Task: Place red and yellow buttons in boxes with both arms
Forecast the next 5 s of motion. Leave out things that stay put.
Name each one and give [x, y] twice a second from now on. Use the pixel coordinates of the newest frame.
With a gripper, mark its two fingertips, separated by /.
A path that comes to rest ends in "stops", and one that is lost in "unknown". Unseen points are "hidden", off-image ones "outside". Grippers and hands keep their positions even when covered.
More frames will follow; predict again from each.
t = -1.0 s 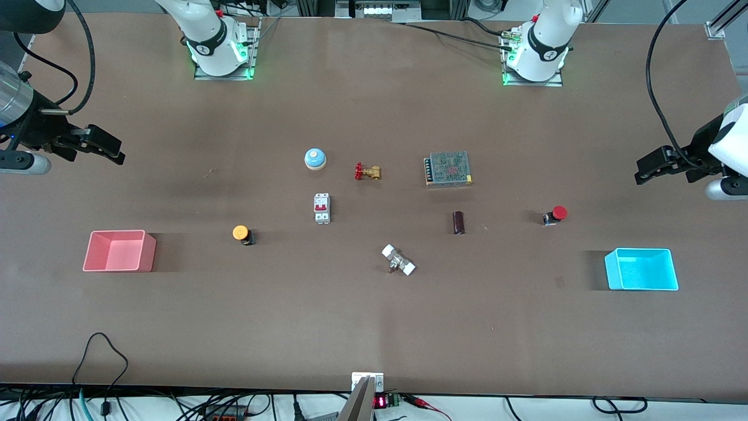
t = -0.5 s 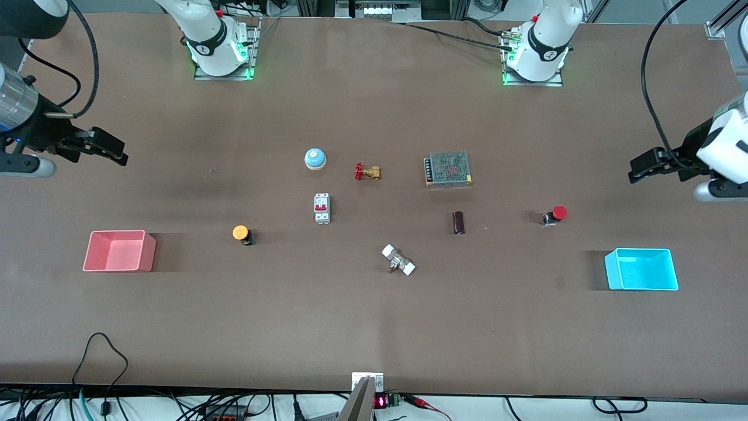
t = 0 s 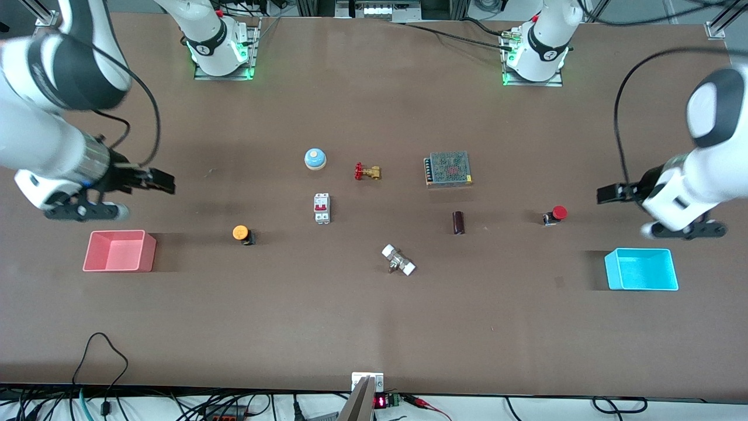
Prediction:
yellow push button: [243, 235] [243, 235] [243, 235] [243, 235] [243, 235] [243, 235] [243, 235] [204, 230] [121, 222] [96, 239] [111, 247]
red push button: [555, 215] [555, 215] [555, 215] [555, 215] [555, 215] [555, 215] [555, 215] [583, 224] [638, 233] [652, 251] [653, 258]
robot's left gripper: [597, 201]/[637, 200] [551, 225]/[583, 224] [543, 226]/[573, 224] [545, 219]/[574, 217] [545, 217]/[570, 215] [542, 215]/[568, 213] [545, 214]/[559, 213] [560, 224]/[573, 223] [628, 236]/[642, 235] [639, 254]/[654, 253] [643, 259]/[657, 259]
robot's right gripper: [133, 191]/[173, 191] [175, 222]/[210, 221] [213, 232]/[246, 232] [223, 240]/[254, 238] [226, 242]/[257, 241] [231, 241]/[254, 240] [237, 240]/[249, 239] [217, 244]/[230, 242] [112, 235]/[126, 232] [91, 249]/[105, 245] [107, 257]/[120, 253]

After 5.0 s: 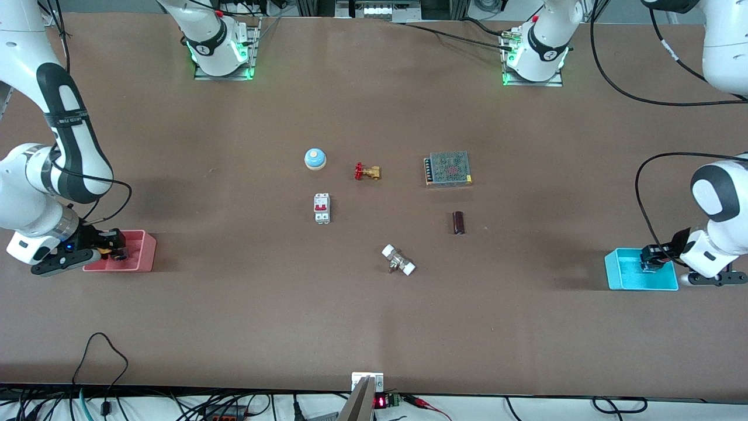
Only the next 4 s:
red push button: [653, 258] [646, 264] [641, 267] stops
robot's left gripper: [642, 259]/[657, 259] [634, 264]/[648, 263] [628, 266]/[641, 265] [627, 269]/[653, 269] [613, 257]/[650, 262] [607, 221]/[649, 222] [642, 194]/[686, 192] [645, 188]/[689, 185] unknown
robot's right gripper: [107, 257]/[120, 253] [113, 257]/[125, 254] [112, 258]/[128, 253] [101, 260]/[129, 252] [50, 228]/[92, 217] [40, 152]/[90, 144] [52, 143]/[98, 134] [62, 145]/[108, 135] unknown

